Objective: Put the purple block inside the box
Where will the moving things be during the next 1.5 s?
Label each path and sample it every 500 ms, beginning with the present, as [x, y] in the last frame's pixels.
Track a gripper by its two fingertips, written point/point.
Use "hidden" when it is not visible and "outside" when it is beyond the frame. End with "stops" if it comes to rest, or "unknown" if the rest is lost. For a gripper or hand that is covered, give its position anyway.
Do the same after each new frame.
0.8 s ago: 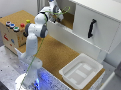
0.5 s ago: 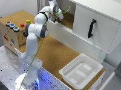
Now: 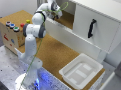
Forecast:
purple block: [57, 17] [55, 19] [56, 25] [58, 31]
gripper: [59, 16]/[57, 15] [57, 18]/[55, 17] [58, 22]/[56, 21] [59, 28]/[58, 27]

